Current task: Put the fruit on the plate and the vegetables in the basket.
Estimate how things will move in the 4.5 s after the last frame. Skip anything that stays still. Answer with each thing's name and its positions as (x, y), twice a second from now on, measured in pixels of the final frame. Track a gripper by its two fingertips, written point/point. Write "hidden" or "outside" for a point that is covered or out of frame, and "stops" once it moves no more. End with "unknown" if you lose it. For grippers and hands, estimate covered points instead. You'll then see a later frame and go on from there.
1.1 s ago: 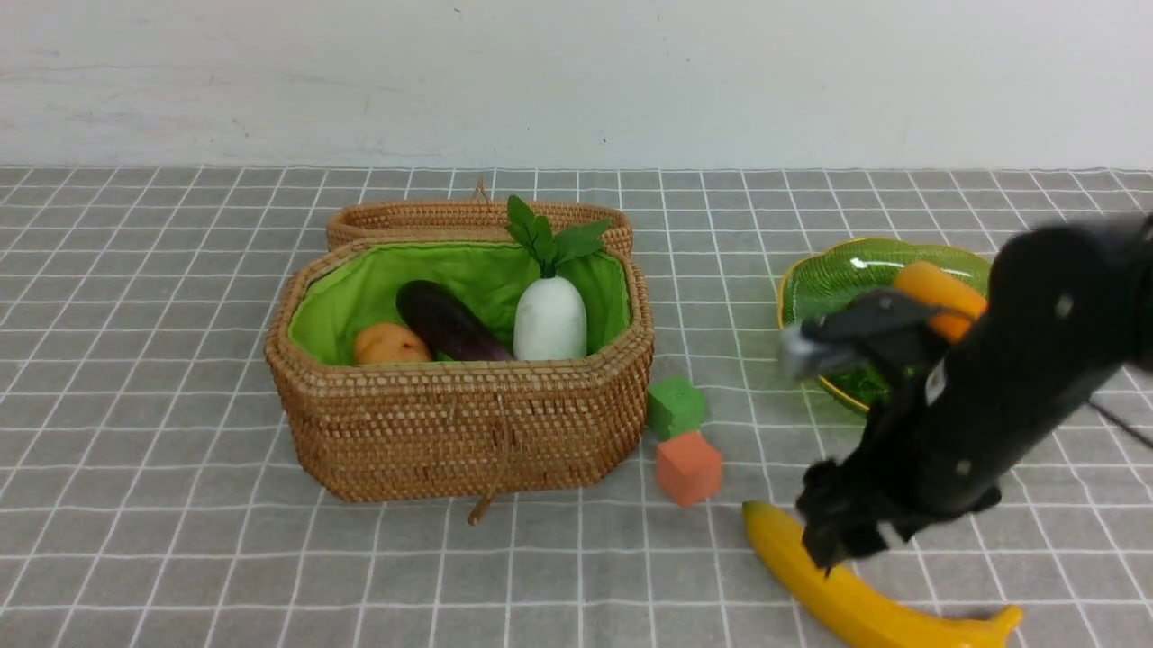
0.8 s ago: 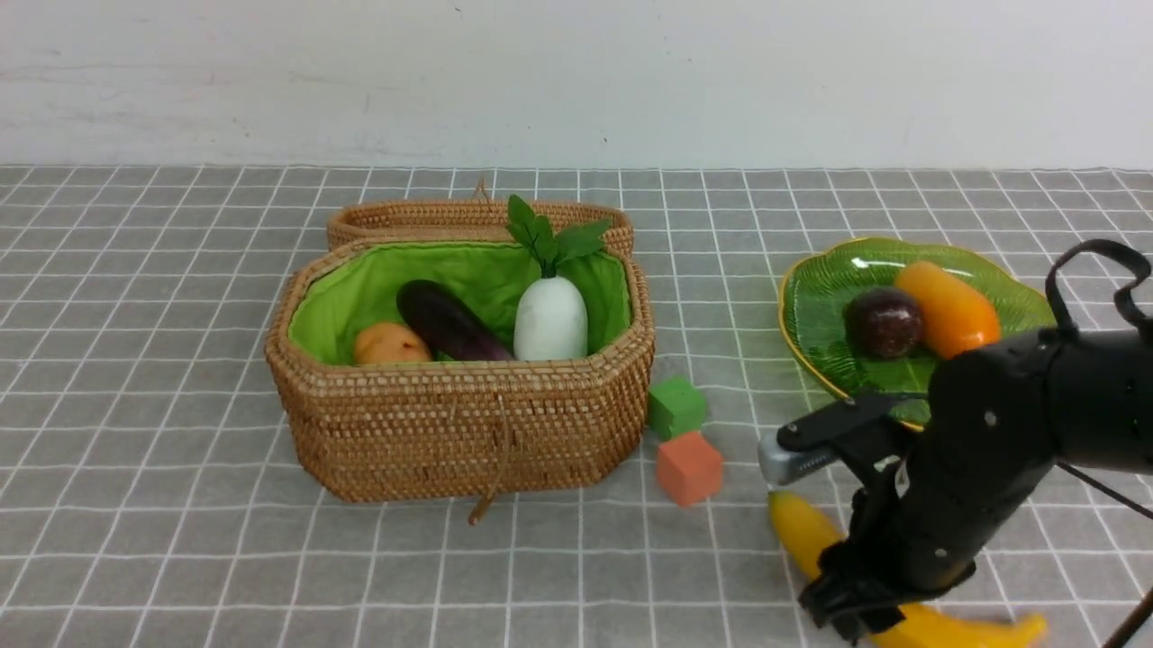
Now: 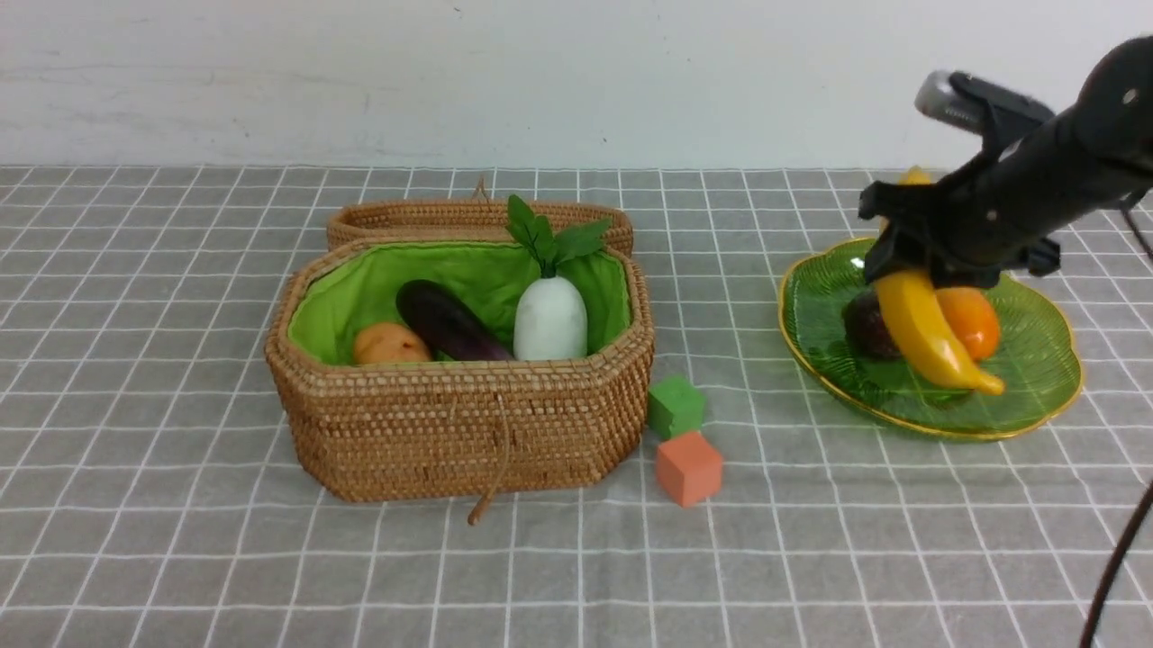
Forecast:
yellow banana: (921, 306) (900, 338) (879, 370) stops
robot's right gripper: (862, 272)/(899, 282) (834, 288)/(897, 306) (1067, 92)/(1128, 108) outside outside outside outside stops

